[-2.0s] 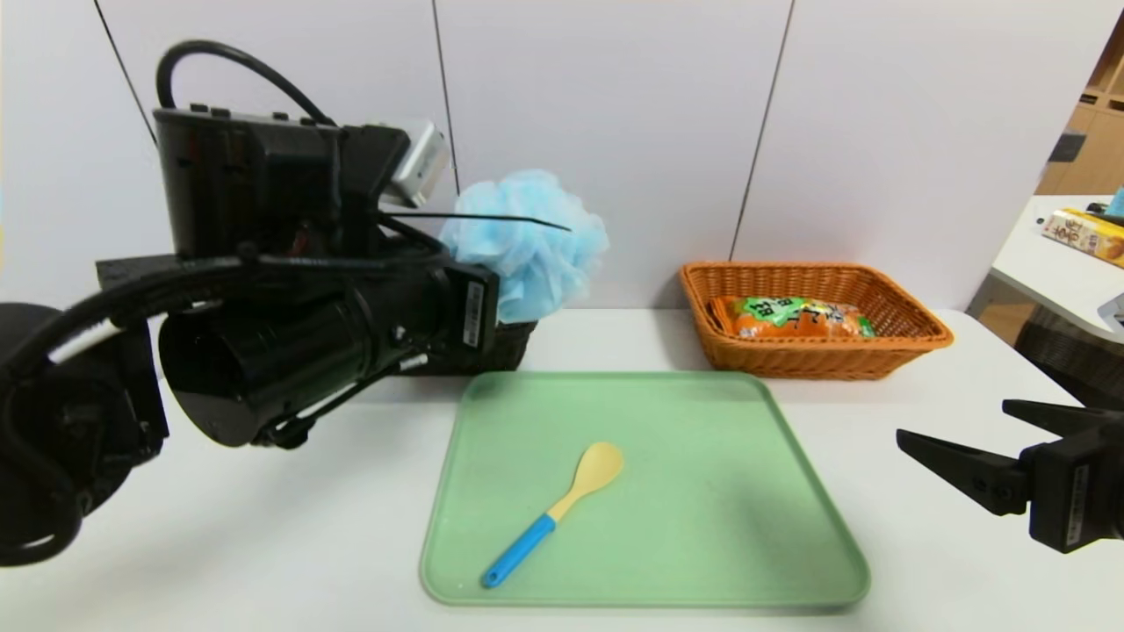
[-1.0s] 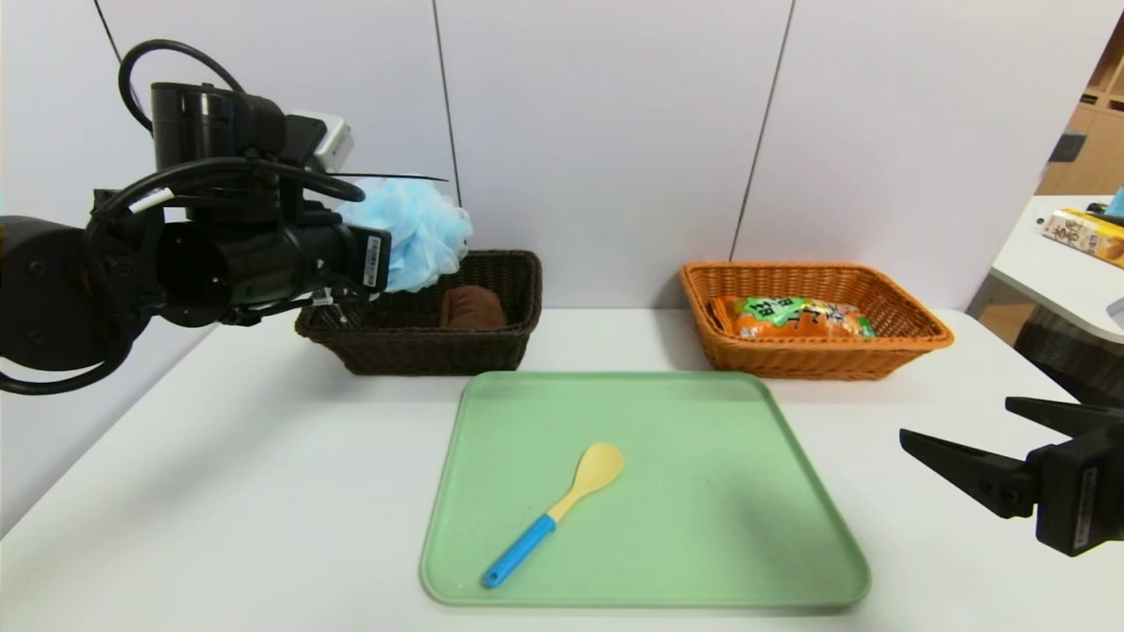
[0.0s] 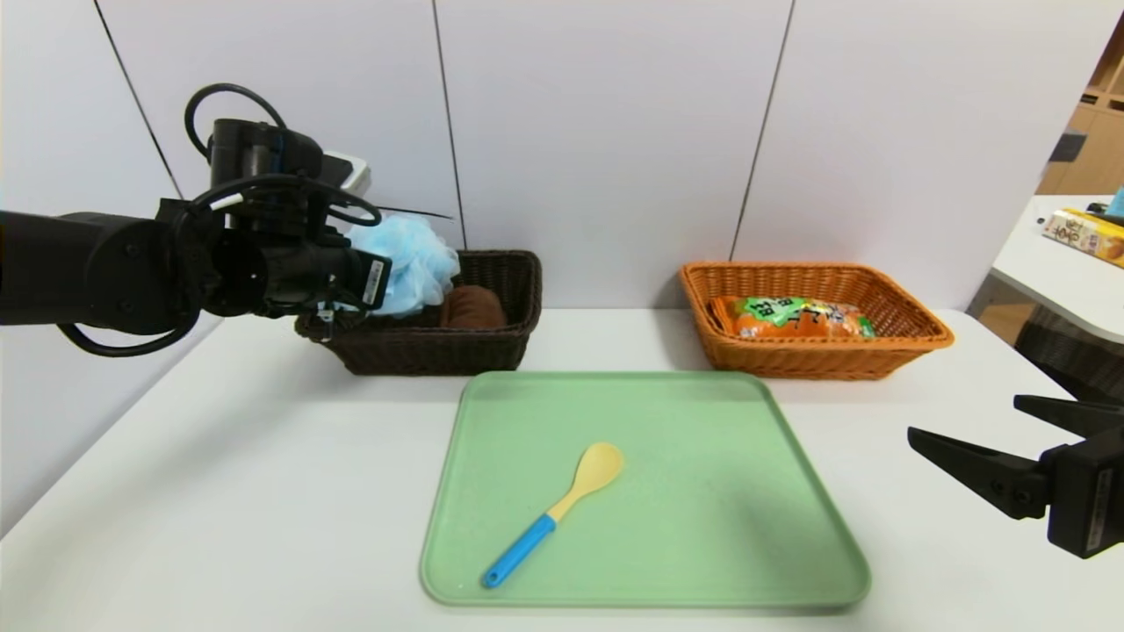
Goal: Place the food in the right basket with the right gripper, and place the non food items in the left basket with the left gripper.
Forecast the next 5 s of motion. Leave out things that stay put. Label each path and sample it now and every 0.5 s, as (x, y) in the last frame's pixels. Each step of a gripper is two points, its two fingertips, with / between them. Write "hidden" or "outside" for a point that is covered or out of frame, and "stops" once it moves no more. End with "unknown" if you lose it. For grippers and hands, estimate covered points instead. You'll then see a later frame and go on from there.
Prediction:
light blue bath pouf: (397, 269) (394, 279) (381, 297) (381, 298) hidden hidden (381, 298) stops
robot's left gripper: (365, 270)/(368, 271) (353, 262)/(385, 272) (332, 244)/(397, 263) (384, 275)/(470, 317) (415, 406)/(513, 486) (452, 456)/(549, 535) (478, 480)/(569, 557) (498, 487)/(587, 557) (508, 495)/(597, 560) (506, 499)/(591, 560) (501, 509)/(587, 566)
robot's right gripper: (927, 443)/(1033, 410) (932, 444)/(1039, 411) (933, 444)/(1040, 410) (934, 441)/(1041, 407) (934, 440)/(1041, 406) (935, 438)/(1043, 404) (937, 435)/(1045, 401) (944, 432)/(1054, 397) (946, 432)/(1056, 397) stops

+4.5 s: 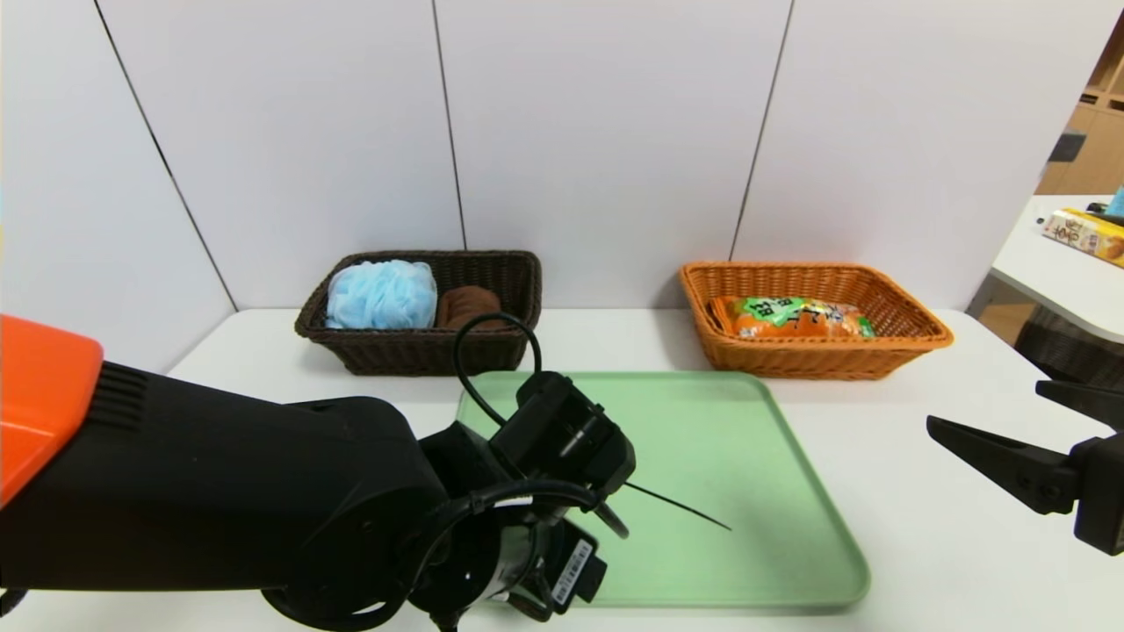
yellow spoon with blue handle: hidden hidden hidden hidden (559, 441) (527, 284) (442, 191) (409, 180) (423, 181) (438, 220) (451, 256)
robot's left gripper: (506, 499)/(591, 561) (502, 508)/(587, 566) (518, 521)/(560, 549) (550, 509)/(552, 511) (555, 481)/(558, 483) (508, 332)/(511, 334) (406, 229)/(408, 232) (359, 199)/(361, 202) (374, 189)/(375, 192) (411, 255)/(410, 258) (419, 258)/(419, 260)

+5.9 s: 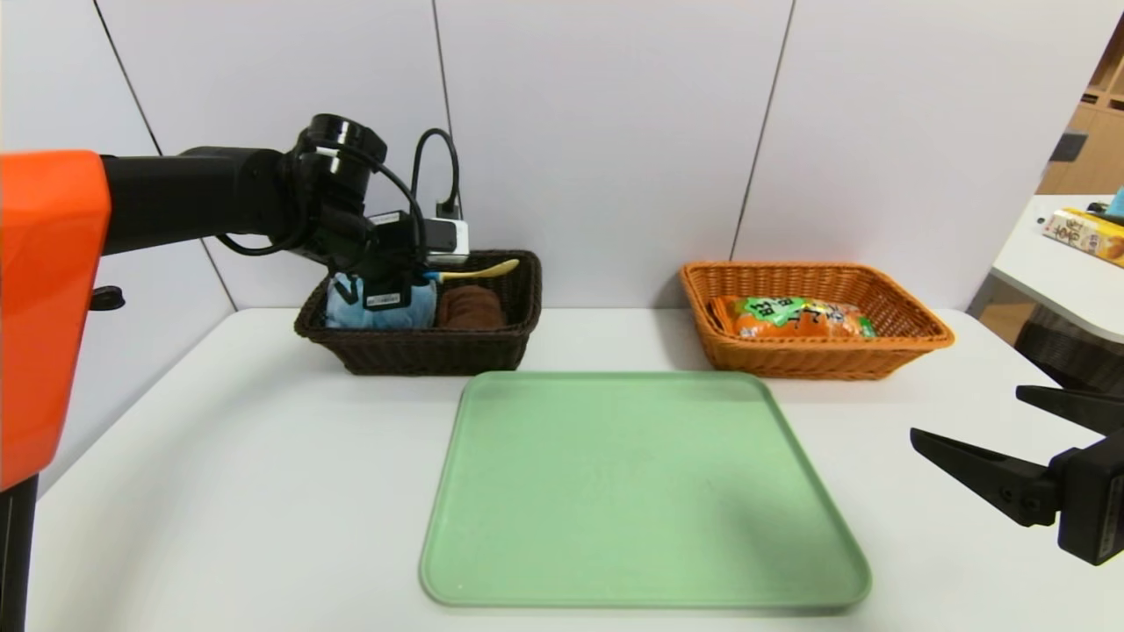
yellow spoon with blue handle: (448, 274) (455, 290) (455, 302) stops
robot's left gripper: (427, 277)/(427, 279) (422, 270)/(423, 292) (407, 229)/(409, 283) (397, 169)/(404, 254) (364, 52)/(422, 153) (247, 54)/(354, 116) (56, 208)/(192, 260) outside/(42, 410) outside outside outside
robot's right gripper: (930, 444)/(1036, 401) (927, 446)/(1033, 402) (927, 447)/(1034, 401) (928, 454)/(1033, 408) (934, 452)/(1040, 403) (952, 438)/(1060, 390) (961, 434)/(1074, 389) (990, 434)/(1115, 398) (1074, 430)/outside outside outside

